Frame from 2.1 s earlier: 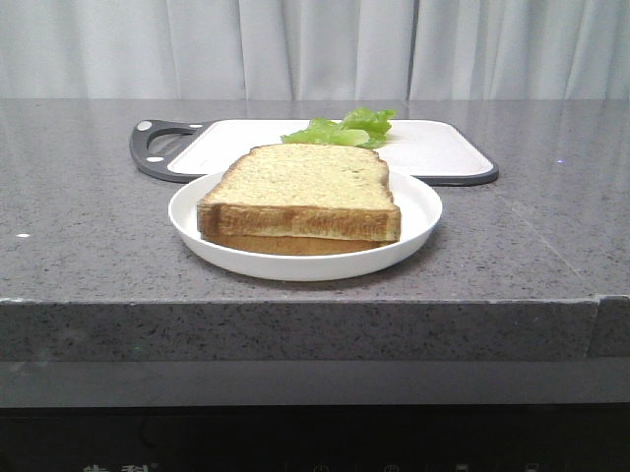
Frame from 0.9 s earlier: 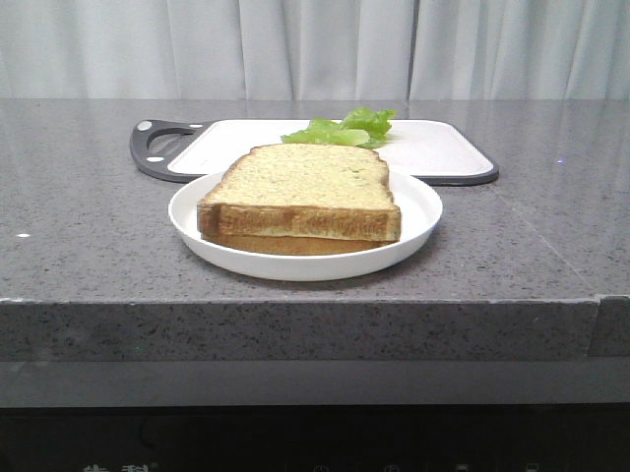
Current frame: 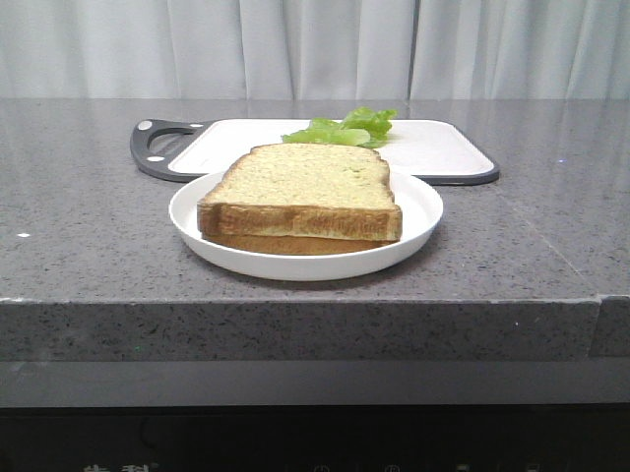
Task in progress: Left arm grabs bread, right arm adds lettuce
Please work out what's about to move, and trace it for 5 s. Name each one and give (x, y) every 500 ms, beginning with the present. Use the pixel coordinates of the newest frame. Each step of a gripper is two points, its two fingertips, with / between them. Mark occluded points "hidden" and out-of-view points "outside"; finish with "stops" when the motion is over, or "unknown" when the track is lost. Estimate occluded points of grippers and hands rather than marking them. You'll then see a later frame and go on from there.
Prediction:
thick bread slice: (300, 190) (300, 190) (300, 190) (300, 190) (300, 190) (300, 190) (300, 190) (300, 190) (298, 179) (294, 163) (282, 100)
left gripper: outside outside outside outside outside (260, 109)/(153, 150) (282, 147)/(194, 182) (274, 174)/(208, 193) (263, 153)/(221, 163) (258, 117)/(228, 126) (241, 47)/(210, 55)

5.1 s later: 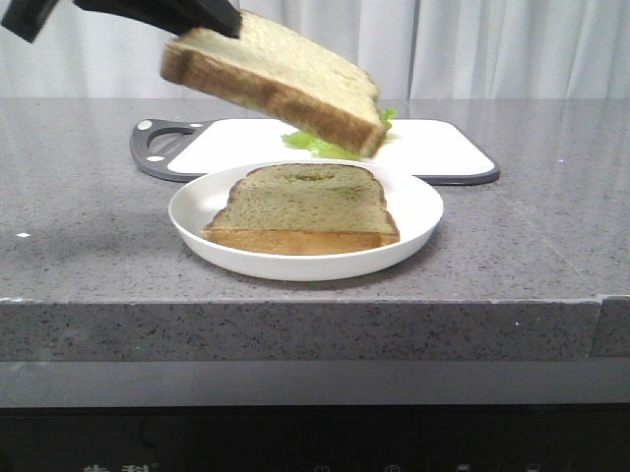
thick bread slice: (279, 84) (160, 76) (128, 85) (127, 84) (126, 85) (124, 85) (124, 81) (124, 76) stops
green lettuce leaf: (342, 133) (342, 133) (342, 133) (342, 133) (342, 133) (342, 133) (339, 133) (334, 133) stops
left gripper: (236, 30)/(205, 39) (124, 20)/(96, 30) (93, 32)/(61, 41) (92, 30)/(61, 40) (91, 30)/(60, 40) (90, 31)/(59, 41) (89, 29)/(59, 39) stops
right gripper: outside outside outside outside outside (369, 85)/(414, 83) (365, 113)/(406, 115) (355, 122)/(393, 128) (354, 123)/(388, 131) (356, 123)/(375, 130) (367, 121)/(376, 127)

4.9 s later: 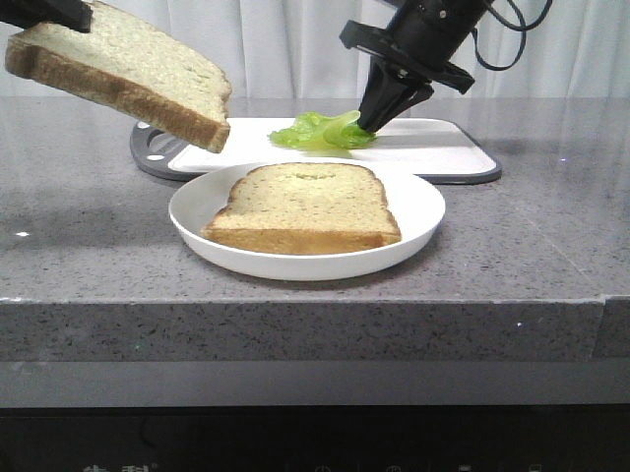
thick bread slice: (124, 75) (124, 75) (118, 75) (109, 74) (109, 75) (110, 77) (110, 77) (110, 77) (110, 77) (112, 75) (122, 66)
green lettuce leaf: (326, 132) (357, 94) (372, 22) (367, 23) (347, 80) (318, 108) (313, 165) (307, 178) (308, 183) stops
golden-crusted bread slice: (303, 213) (303, 213) (303, 213) (303, 213) (303, 213) (303, 213) (303, 213) (294, 213) stops
left gripper: (87, 26)/(59, 35) (87, 26)/(59, 35) (82, 25)/(54, 35) (74, 25)/(45, 35) (74, 26)/(45, 35) (75, 27)/(45, 36) (75, 27)/(45, 36) (75, 27)/(45, 36) (75, 27)/(45, 36) (76, 25)/(47, 35) (85, 16)/(56, 26)
right gripper: (362, 125)/(370, 131) (390, 70)/(399, 77) (402, 11)/(411, 18) outside (390, 32)/(406, 47) (366, 61)/(382, 77) (358, 116)/(372, 131) (355, 127)/(369, 142) (363, 102)/(394, 123) (421, 51)/(452, 74) (491, 16)/(508, 31)

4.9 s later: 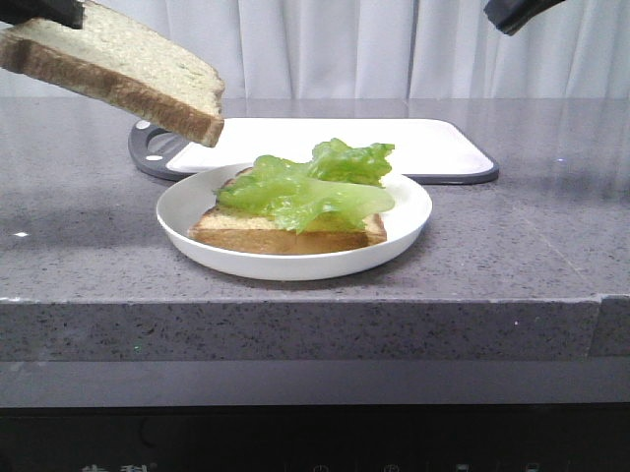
thick bread slice: (115, 71) (154, 54) (279, 69) (285, 136) (283, 162) stops
left gripper: (80, 22)/(51, 31) (110, 3)/(83, 14) (224, 24)/(196, 39) (233, 99)/(205, 117) (236, 104)/(187, 149) (213, 103)/(155, 157) (155, 76)/(131, 92) (54, 63)/(42, 80) outside outside outside

